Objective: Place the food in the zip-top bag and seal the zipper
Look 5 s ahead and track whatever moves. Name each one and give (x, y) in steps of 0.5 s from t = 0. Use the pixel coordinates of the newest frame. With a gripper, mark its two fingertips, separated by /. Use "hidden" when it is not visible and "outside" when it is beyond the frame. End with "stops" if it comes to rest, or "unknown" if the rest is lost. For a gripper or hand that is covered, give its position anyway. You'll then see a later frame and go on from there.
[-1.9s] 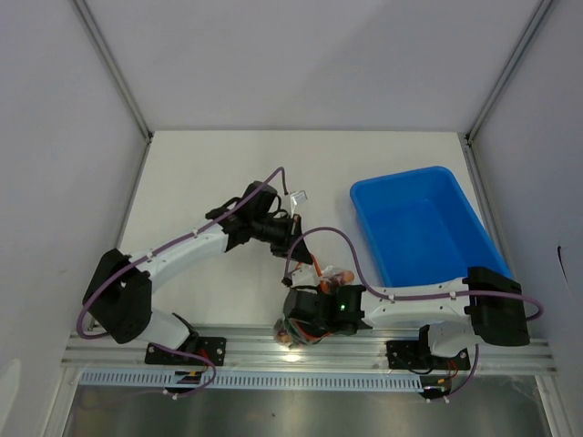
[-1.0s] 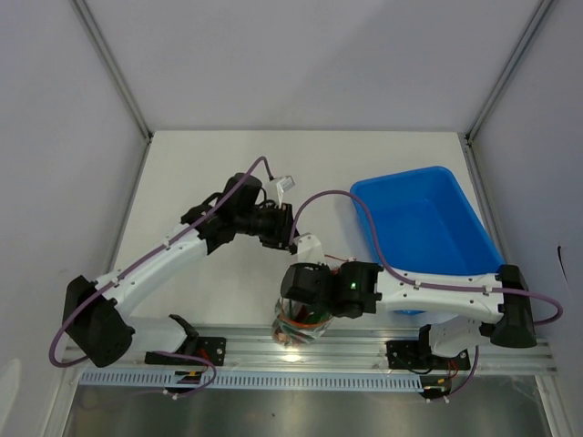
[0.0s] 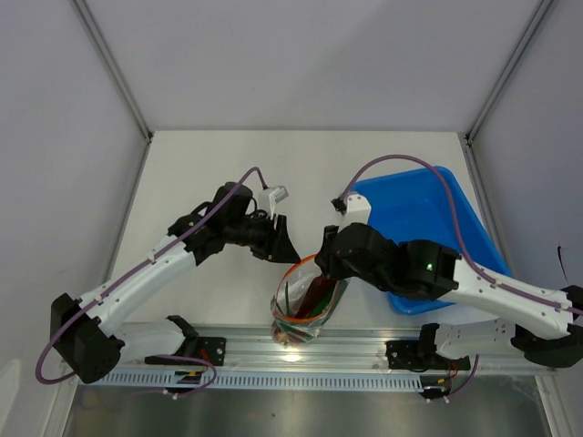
clear zip-top bag with orange zipper, filled with toy food: (307, 299) (308, 297) (307, 297) (308, 292) (309, 287) (311, 284) (308, 271) (303, 263) (309, 271) (311, 274) (301, 274)
robot's left gripper: (291, 258)/(300, 261) (294, 269)/(299, 271) (297, 275)/(297, 275) (298, 277)/(298, 277) (299, 263)/(299, 263) (299, 259)/(299, 259) (301, 244)/(301, 244) (296, 242)/(296, 242) (303, 244)/(303, 244) (306, 243)/(306, 243) (306, 234)/(306, 234)
robot's right gripper: (316, 257)/(323, 256) (320, 262)/(353, 262) (316, 283)/(346, 291) (314, 302)/(331, 306) (301, 277)/(301, 277) (324, 282)/(324, 282) (316, 266)/(316, 266) (314, 264)/(314, 264) (318, 267)/(318, 267) (321, 262)/(321, 262) (320, 257)/(320, 257)

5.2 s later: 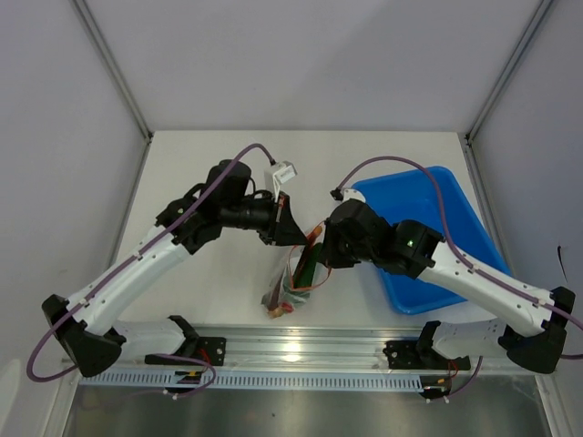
clear zip-top bag with orange zipper, filled with toy food: (297, 273) (304, 280) (305, 278) (306, 278) (307, 278) (307, 278) (308, 277) (309, 275) (308, 274) (303, 272) (302, 271)
robot's left gripper: (307, 241)/(307, 241) (311, 255)/(311, 255) (307, 256)/(311, 259) (298, 252)/(309, 265) (299, 260)/(312, 281) (296, 264)/(313, 286) (301, 269)/(301, 270) (296, 253)/(310, 268) (296, 258)/(312, 282) (293, 261)/(308, 287) (289, 267)/(301, 283)
robot's right gripper: (319, 257)/(319, 257) (313, 258)/(321, 258) (315, 262)/(324, 262) (313, 258)/(321, 261) (313, 252)/(321, 256) (311, 250)/(318, 254) (324, 236)/(332, 240) (334, 290)/(339, 291) (313, 280)/(317, 281) (310, 265)/(313, 266) (310, 261)/(313, 262)

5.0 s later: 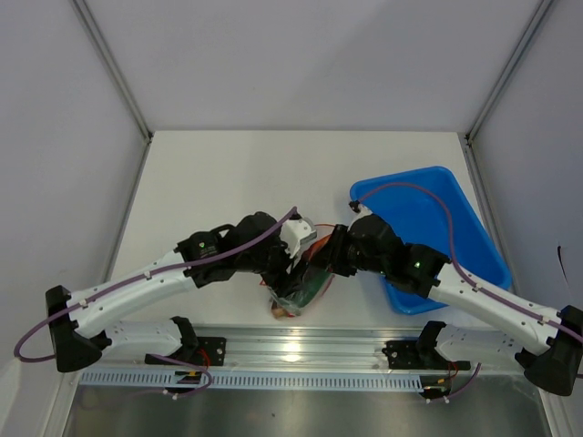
clear zip-top bag with orange zipper, filled with toy food: (302, 271) (302, 270) (292, 264) (293, 272) (293, 279) (293, 285) (294, 281) (293, 268) (275, 278) (272, 281) (266, 286)
robot's left gripper: (288, 265)/(303, 287) (291, 269)/(291, 269) (289, 265)/(289, 265) (286, 270)/(286, 270) (285, 277)/(285, 277) (285, 278)/(285, 278) (285, 278)/(285, 278) (273, 259)/(283, 266) (277, 240)/(291, 255) (293, 241)/(303, 262) (297, 240)/(303, 252)
robot's right gripper: (310, 261)/(313, 262) (318, 263)/(328, 264) (332, 254)/(351, 254) (325, 242)/(339, 233) (323, 244)/(328, 227) (322, 248)/(317, 227) (313, 240)/(313, 240) (314, 250)/(314, 250) (301, 272)/(301, 272) (292, 271)/(292, 271) (290, 276)/(290, 276)

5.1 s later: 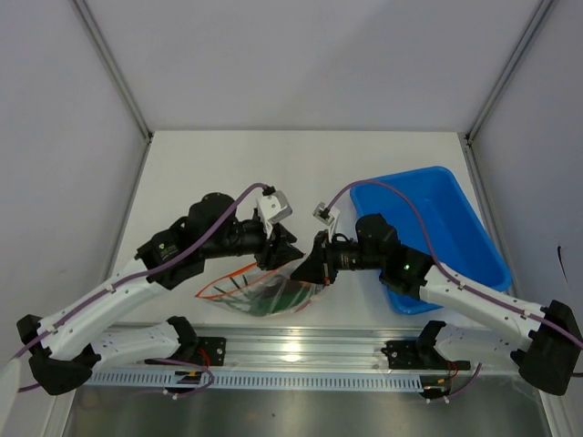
clear zip-top bag with orange zipper, filled with toy food: (265, 287) (265, 288) (265, 289) (267, 291) (266, 293) (266, 294) (264, 294) (266, 297) (274, 299) (270, 301) (265, 303)
robot's left gripper: (298, 241)/(304, 254) (299, 248)/(305, 262) (303, 256)/(304, 258) (303, 260)/(303, 260) (303, 268)/(303, 268) (303, 270)/(303, 270) (301, 267)/(301, 267) (298, 263)/(298, 263) (296, 266)/(296, 266) (296, 272)/(296, 272) (295, 272)/(295, 272)
robot's right gripper: (290, 276)/(290, 276) (290, 276)/(290, 276) (290, 277)/(290, 277) (290, 279)/(293, 275) (297, 280)/(297, 278) (295, 285)/(295, 280) (288, 286)/(288, 284) (297, 279)/(297, 279) (306, 270)/(306, 270) (289, 288)/(288, 278) (284, 289)/(284, 289)

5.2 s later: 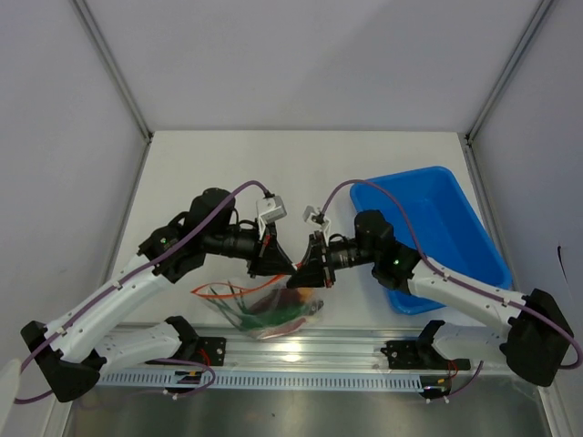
clear zip-top bag with orange zipper, filled with toy food: (263, 303) (289, 287) (282, 286) (277, 287) (274, 292) (269, 294) (270, 294) (273, 280) (282, 275) (286, 271) (277, 252)
robot's left gripper: (295, 270)/(295, 270) (290, 265)/(290, 265) (282, 265)/(282, 265) (276, 267)/(276, 267) (277, 269)/(277, 269) (279, 269)/(279, 269) (278, 271)/(278, 271) (268, 262)/(268, 262) (260, 261)/(260, 261) (237, 254)/(237, 254) (192, 235)/(227, 241)
robot's right gripper: (287, 283)/(287, 283) (310, 260)/(310, 260) (311, 261)/(311, 261) (309, 270)/(313, 263) (293, 270)/(293, 259) (287, 274)/(287, 268) (281, 275)/(281, 275) (297, 261)/(297, 261) (312, 253)/(312, 253) (316, 249)/(316, 249) (302, 242)/(302, 242)

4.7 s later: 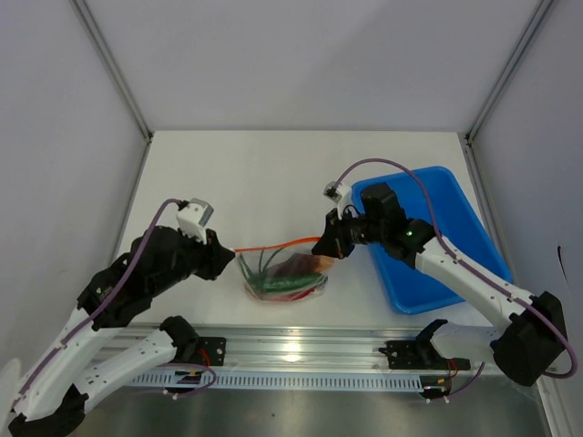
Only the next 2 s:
clear zip-top bag with orange zipper, filled with toy food: (283, 269) (272, 239) (272, 224) (274, 221) (274, 219)
robot's left gripper: (227, 250)/(233, 252) (183, 225)/(219, 228) (212, 235)/(242, 245) (229, 240)/(257, 251) (243, 247)/(267, 257)
robot's right gripper: (313, 250)/(313, 250) (290, 214)/(290, 214) (281, 196)/(295, 193) (303, 174)/(332, 168) (356, 240)/(389, 239)

